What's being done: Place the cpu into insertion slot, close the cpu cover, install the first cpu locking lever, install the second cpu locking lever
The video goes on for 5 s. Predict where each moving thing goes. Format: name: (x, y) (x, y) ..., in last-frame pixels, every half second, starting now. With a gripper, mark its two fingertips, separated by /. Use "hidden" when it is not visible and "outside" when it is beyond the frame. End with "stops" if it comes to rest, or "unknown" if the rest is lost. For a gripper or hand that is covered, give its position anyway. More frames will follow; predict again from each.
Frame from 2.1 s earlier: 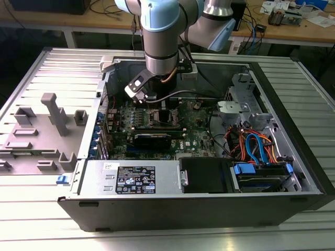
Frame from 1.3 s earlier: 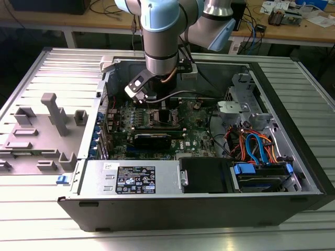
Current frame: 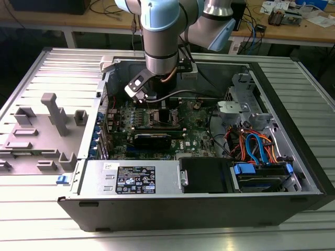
gripper: (164, 124)/(163, 111) (164, 124)/(163, 112) (164, 124)/(163, 112) (164, 124)/(163, 111) (164, 124)/(163, 111) (163, 124)/(163, 110) (163, 123)/(162, 110) (163, 122)/(162, 109) (163, 120)/(162, 110) (162, 116)/(162, 112) (161, 113)/(161, 113)

